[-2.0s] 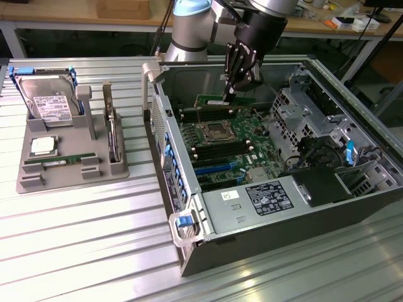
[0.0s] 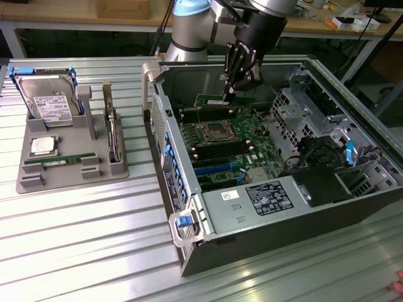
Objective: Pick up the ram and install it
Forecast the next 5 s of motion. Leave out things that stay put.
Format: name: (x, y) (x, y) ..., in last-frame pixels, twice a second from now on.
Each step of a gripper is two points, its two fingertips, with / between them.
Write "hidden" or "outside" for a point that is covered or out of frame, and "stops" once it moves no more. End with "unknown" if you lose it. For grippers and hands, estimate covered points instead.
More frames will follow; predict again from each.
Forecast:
green RAM stick: (225, 101) (228, 101) (230, 101) (232, 101) (233, 101) (233, 101) (233, 103) (232, 106) (232, 109) stops
gripper: (227, 99)/(227, 100) (227, 99)/(227, 100) (231, 99)/(232, 100) (234, 99)/(235, 100) (234, 99)/(234, 100) (235, 99)/(235, 100) (235, 99)/(235, 100) (234, 100)/(235, 101) (233, 106)/(233, 107) stops

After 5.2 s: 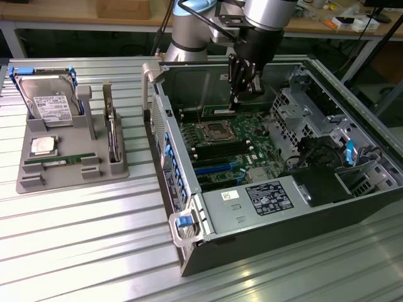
green RAM stick: (232, 110) (231, 111) (231, 112) (231, 113) (229, 114) (224, 114) (221, 115) (222, 115) (224, 115) stops
gripper: (233, 107)/(233, 108) (233, 107)/(233, 108) (231, 112)/(232, 113) (231, 112)/(232, 113) (228, 112)/(228, 113) (217, 112)/(218, 113) (224, 112)/(224, 113) (231, 112)/(232, 113) (230, 112)/(231, 113) stops

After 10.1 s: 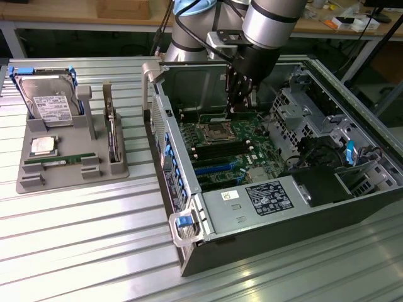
green RAM stick: (228, 118) (228, 118) (228, 118) (229, 120) (230, 123) (230, 123) (230, 125) (228, 128) (226, 131) stops
gripper: (229, 116)/(229, 117) (229, 116)/(229, 117) (229, 116)/(229, 117) (230, 118)/(231, 119) (231, 120)/(232, 121) (231, 120)/(232, 121) (230, 123)/(231, 124) (228, 126)/(228, 128) (226, 129)/(227, 130) (225, 131)/(225, 132) (226, 133)/(227, 134)

